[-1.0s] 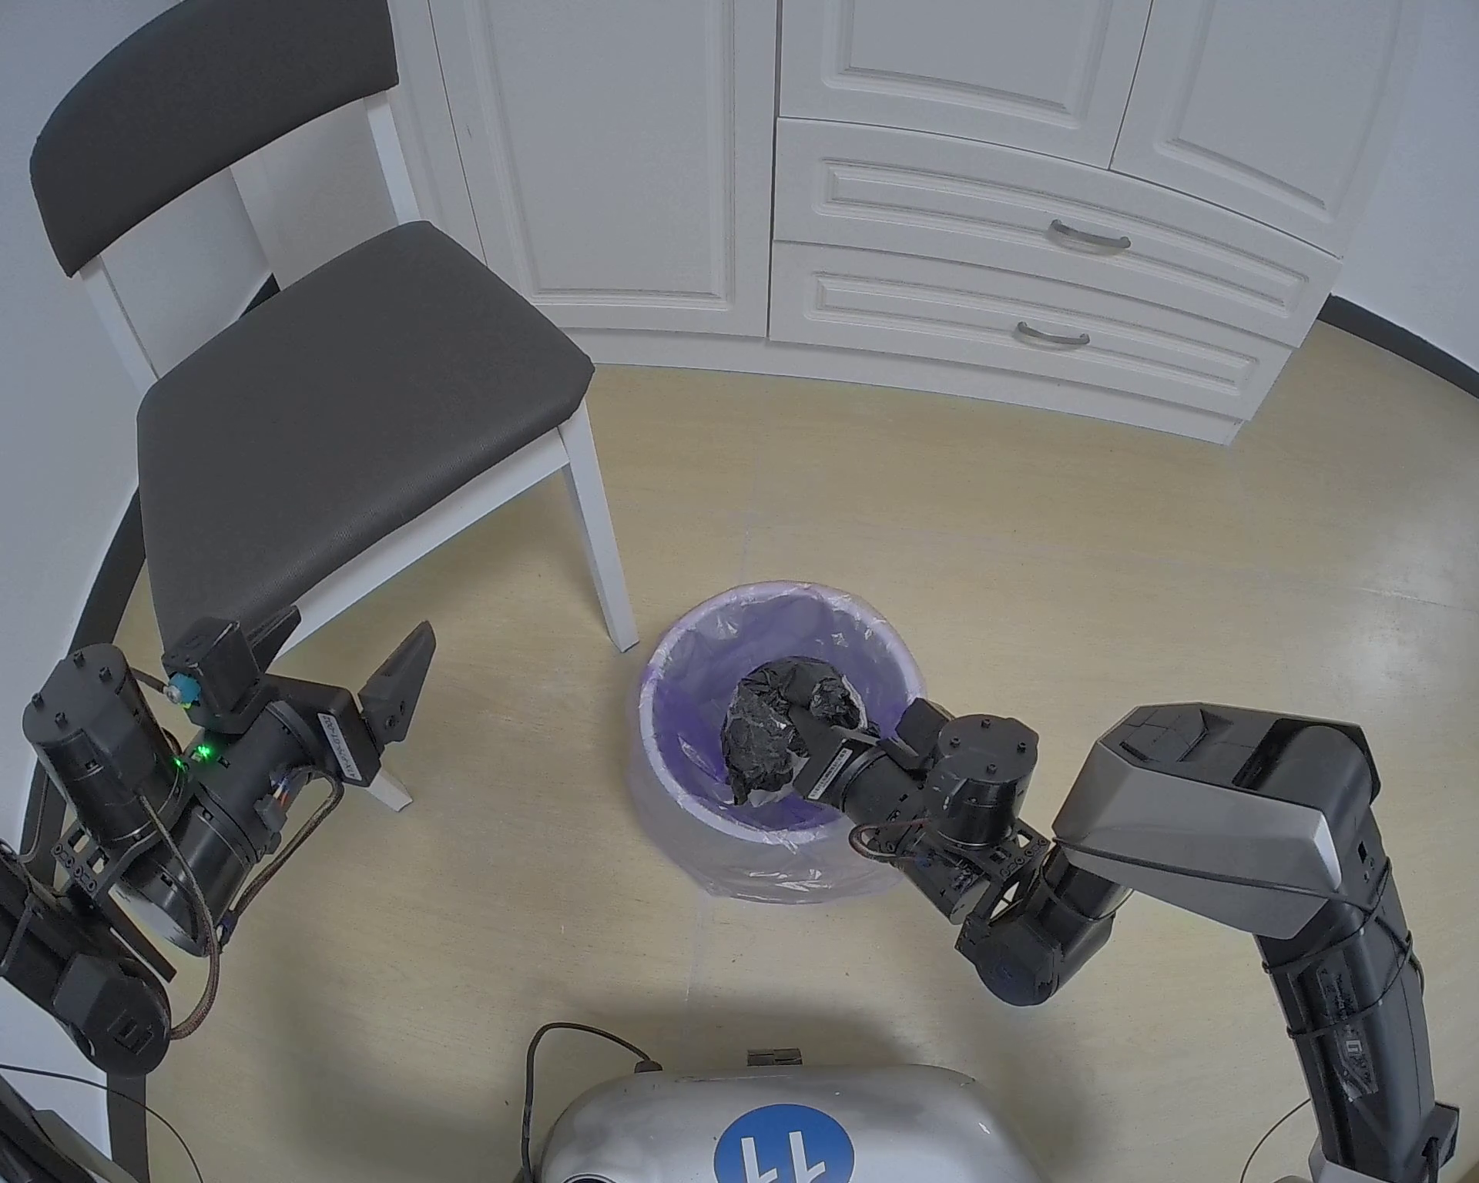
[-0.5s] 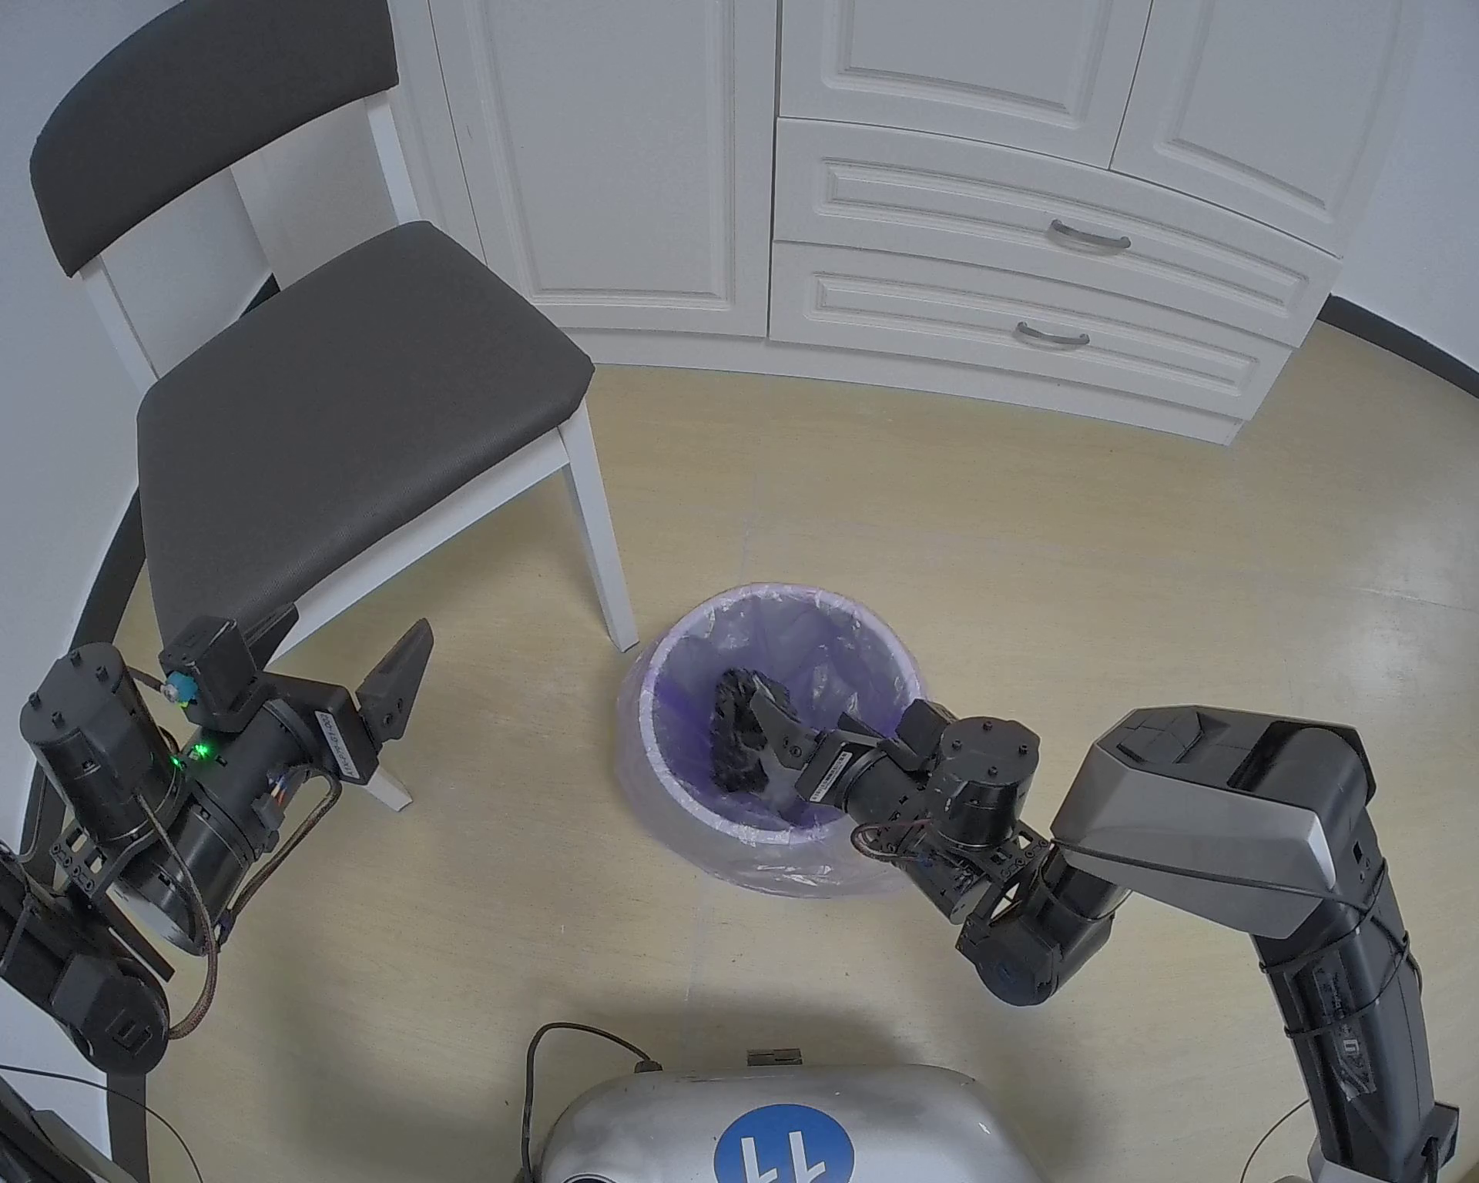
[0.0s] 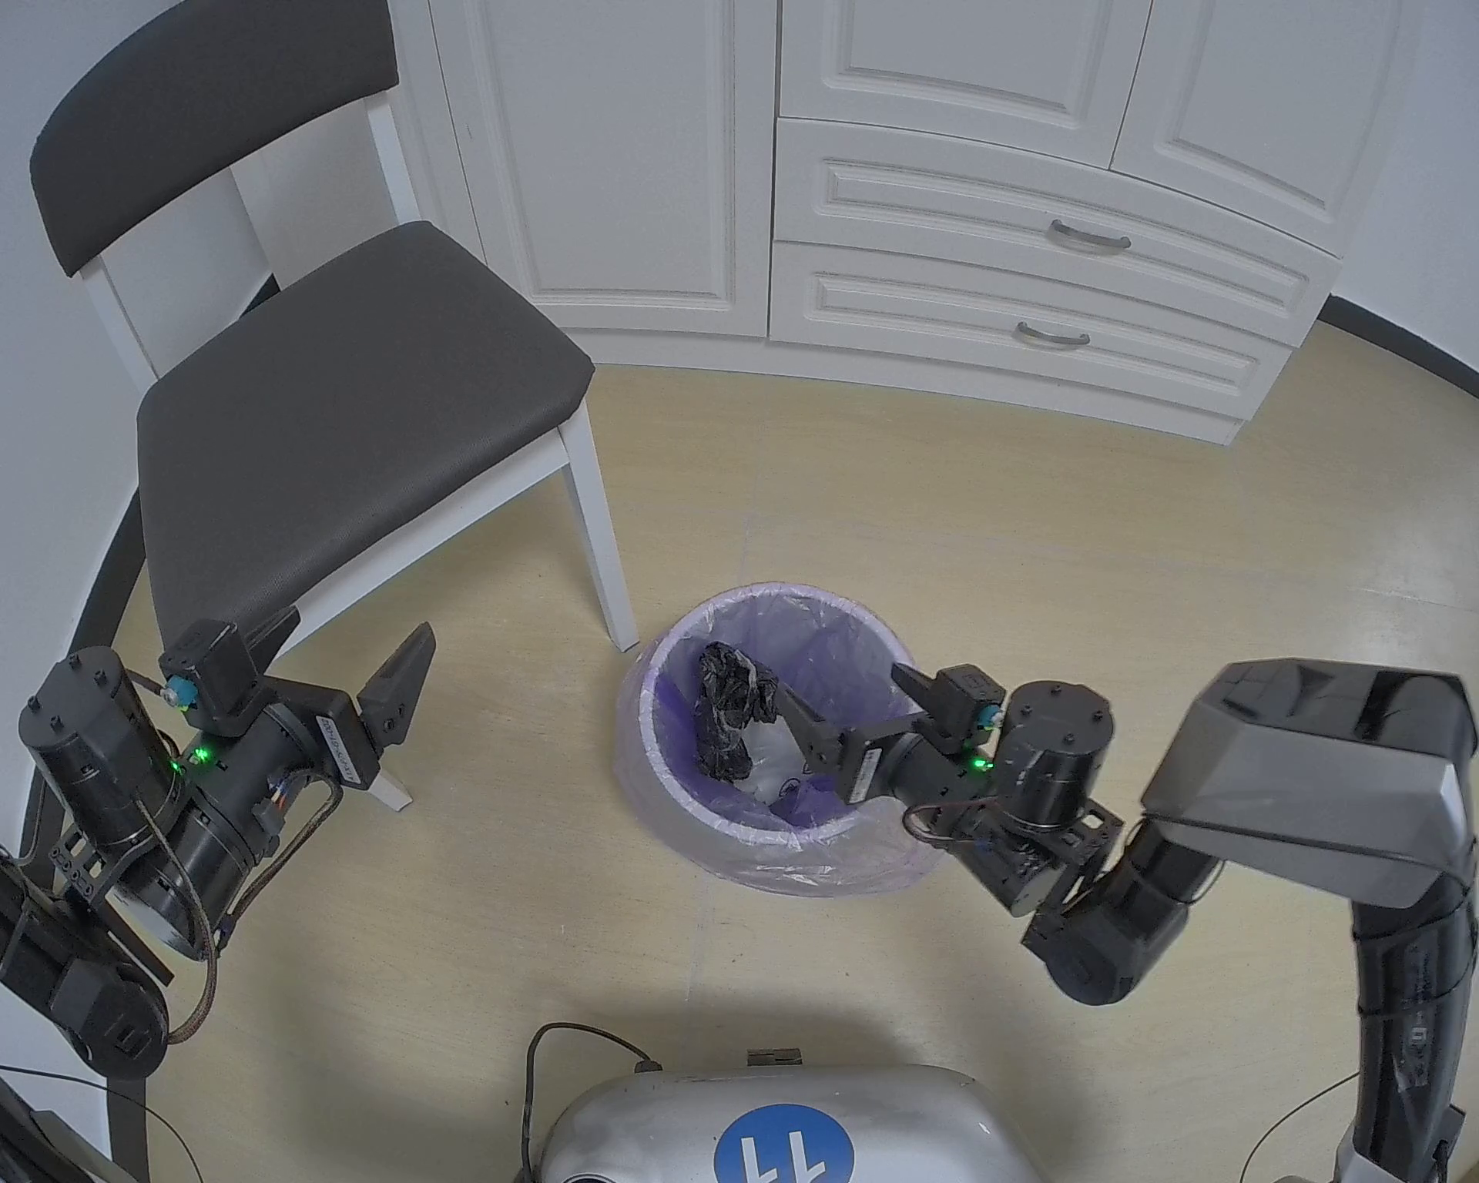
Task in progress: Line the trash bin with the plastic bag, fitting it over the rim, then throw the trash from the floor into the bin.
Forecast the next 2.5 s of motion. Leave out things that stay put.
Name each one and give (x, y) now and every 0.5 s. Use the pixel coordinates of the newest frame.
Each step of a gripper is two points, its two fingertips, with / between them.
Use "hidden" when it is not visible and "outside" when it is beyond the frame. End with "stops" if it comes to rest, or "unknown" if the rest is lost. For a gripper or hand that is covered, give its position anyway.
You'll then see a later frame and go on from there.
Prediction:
robot's left gripper: (294, 617)/(422, 631) (246, 625)/(374, 643) (83, 652)/(203, 677) outside/(20, 748) outside outside/(74, 969)
robot's right gripper: (787, 688)/(894, 669) (1075, 679)/(1186, 635) (1372, 620)/(1460, 601) outside outside (1406, 978)/(1477, 924)

